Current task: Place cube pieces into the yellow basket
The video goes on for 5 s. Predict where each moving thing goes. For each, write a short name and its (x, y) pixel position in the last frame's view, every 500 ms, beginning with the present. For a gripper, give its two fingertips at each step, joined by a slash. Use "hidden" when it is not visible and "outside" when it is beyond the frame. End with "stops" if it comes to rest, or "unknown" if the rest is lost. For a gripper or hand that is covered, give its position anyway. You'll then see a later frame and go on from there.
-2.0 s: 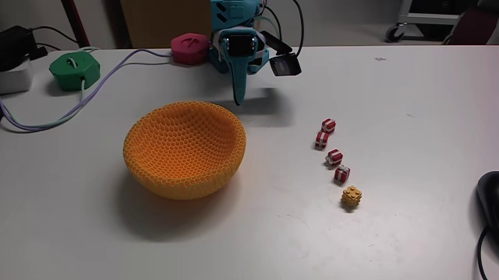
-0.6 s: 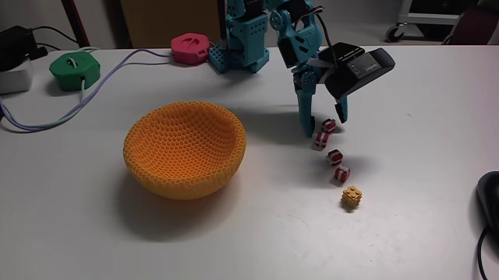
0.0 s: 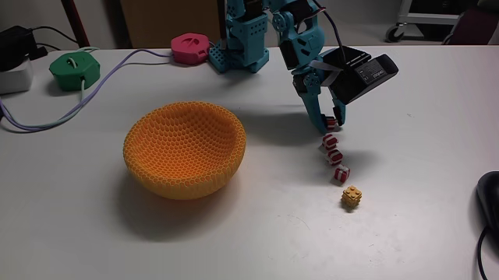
red and white striped cube: (330, 123) (314, 110) (213, 112) (197, 151) (193, 159) stops
red and white striped cube: (330, 142) (330, 142) (330, 142) (330, 142) (329, 142) (298, 130) (240, 120) (211, 142) (182, 163) stops
red and white striped cube: (334, 158) (334, 158) (334, 158) (334, 158) (334, 158) (334, 158) (334, 158) (334, 158) (334, 158) (325, 153) (229, 133)
teal robot gripper: (325, 135)/(341, 125) (308, 122)/(319, 117) (219, 114)/(244, 112) (294, 124)/(335, 111) (316, 142)/(343, 131) (290, 140)/(305, 136) (255, 129)/(275, 125) (287, 147)/(312, 139) (318, 166)/(349, 152) (320, 166)/(331, 162) (220, 142)/(238, 135)

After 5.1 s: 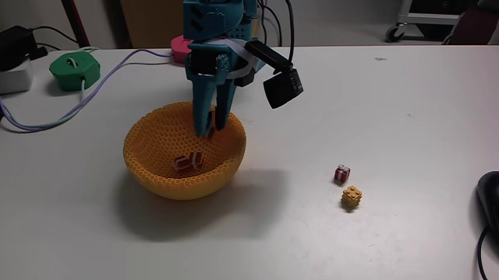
red and white striped cube: (210, 129) (196, 150) stops
red and white striped cube: (342, 173) (342, 173) (341, 174) (336, 170) (297, 151) (206, 152) (180, 152) stops
yellow studded cube: (352, 197) (352, 197) (352, 197) (352, 197) (352, 197) (352, 197) (352, 197) (343, 192) (298, 170) (253, 148) (212, 133)
teal robot gripper: (200, 137)/(220, 130) (248, 135)/(287, 129) (308, 169)/(344, 158) (327, 182)/(352, 171) (290, 158)/(302, 152) (220, 146)/(243, 136) (296, 161)/(338, 152) (319, 187)/(354, 174) (278, 172)/(306, 159) (236, 156)/(258, 144) (209, 139)/(224, 129)

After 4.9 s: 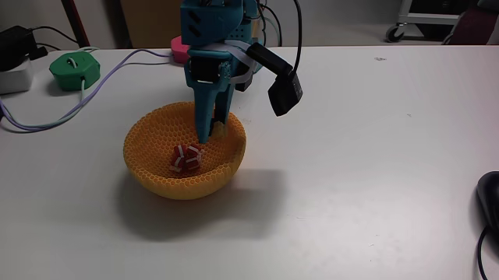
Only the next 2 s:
yellow studded cube: (218, 131) (192, 141) (172, 150) stops
teal robot gripper: (203, 143)/(219, 132) (233, 122)/(242, 115) (254, 104)/(257, 102) (240, 105)/(241, 102) (228, 105)/(229, 102)

